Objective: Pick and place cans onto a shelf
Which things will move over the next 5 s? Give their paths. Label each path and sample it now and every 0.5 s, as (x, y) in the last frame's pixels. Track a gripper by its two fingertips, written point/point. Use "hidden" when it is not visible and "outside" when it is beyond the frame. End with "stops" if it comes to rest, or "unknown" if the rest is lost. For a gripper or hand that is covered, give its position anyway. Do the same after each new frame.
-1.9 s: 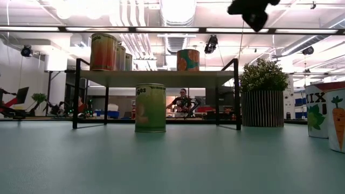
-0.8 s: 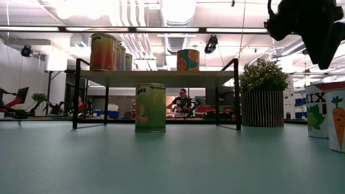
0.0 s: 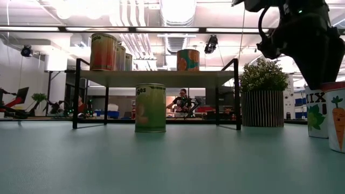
mixed fruit can: (327, 110) (329, 110) (325, 103) (226, 22) (169, 11) (156, 40) (149, 53) (145, 57) (142, 59) (140, 59) (144, 60)
robot's right gripper: (320, 85)/(334, 88) (331, 98)/(342, 99) (324, 90)/(333, 93) outside/(237, 17) outside/(174, 5) (157, 29)/(163, 36) (149, 46)/(156, 50) (150, 46)/(158, 50) (139, 33)/(143, 35) (140, 42)/(140, 42) (147, 52)/(147, 52)

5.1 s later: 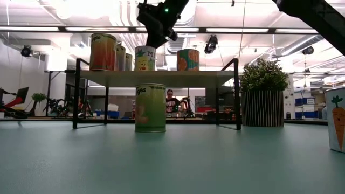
robot's right gripper: (149, 53)/(149, 53) (152, 40)/(152, 40) (161, 53)/(161, 53) (159, 48)/(159, 48) (143, 31)/(143, 31) (136, 41)/(136, 41) (145, 49)/(145, 49) (151, 45)/(151, 45) (161, 47)/(161, 47) (166, 48)/(166, 48) (154, 36)/(154, 36)

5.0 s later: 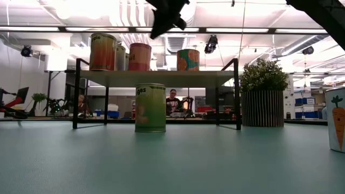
mixed fruit can: (140, 58) (146, 58) (153, 58) (153, 58) (153, 58) (153, 58) (149, 57) (148, 57) (145, 57) stops
robot's left gripper: outside outside outside (138, 0)/(138, 0) (152, 33)/(152, 33) (155, 42)/(155, 42) (158, 39)/(158, 39) (146, 41)/(146, 41) (145, 43)/(145, 43) (140, 41)/(140, 41) (141, 44)/(141, 44)
robot's right gripper: (154, 36)/(154, 36) (144, 50)/(144, 50) (160, 34)/(160, 34) (164, 23)/(164, 23) (164, 35)/(164, 36) (161, 40)/(162, 40) (168, 44)/(168, 44) (163, 32)/(163, 33) (157, 43)/(157, 43) (151, 34)/(152, 34) (152, 43)/(152, 43)

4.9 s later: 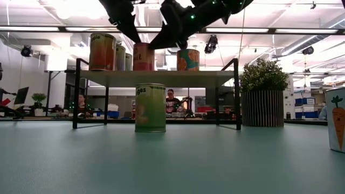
robot's left gripper: (140, 44)/(140, 44) (146, 38)/(146, 38) (142, 47)/(142, 47) (151, 46)/(151, 46) (153, 44)/(153, 44) (153, 39)/(153, 39) outside outside outside outside outside
robot's right gripper: (150, 44)/(151, 44) (163, 35)/(163, 35) (173, 30)/(173, 30) (174, 30)/(174, 30) (175, 31)/(175, 31) (177, 31)/(177, 31) (188, 9)/(188, 9) outside outside outside outside/(333, 76)

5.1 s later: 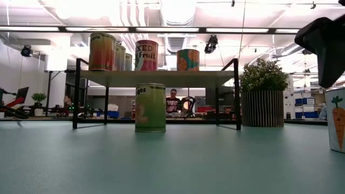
white carrot can: (341, 120) (341, 120) (339, 120) (308, 38) (194, 3) (187, 31) (185, 52) (182, 60) (182, 66) (183, 70) (183, 71)
robot's right gripper: outside/(338, 79) outside outside (336, 9)/(293, 41) outside (187, 23)/(190, 30) (183, 46)/(188, 52) (182, 51)/(188, 57) (179, 62)/(188, 66) (181, 66)/(190, 70) (179, 65)/(190, 70)

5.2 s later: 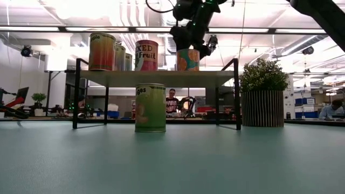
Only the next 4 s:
robot's right gripper: (178, 61)/(189, 67) (182, 36)/(191, 44) (186, 44)/(188, 45) (187, 55)/(187, 55) (184, 58)/(184, 58) (179, 48)/(179, 48) (181, 27)/(181, 27) outside (311, 2)/(311, 2)

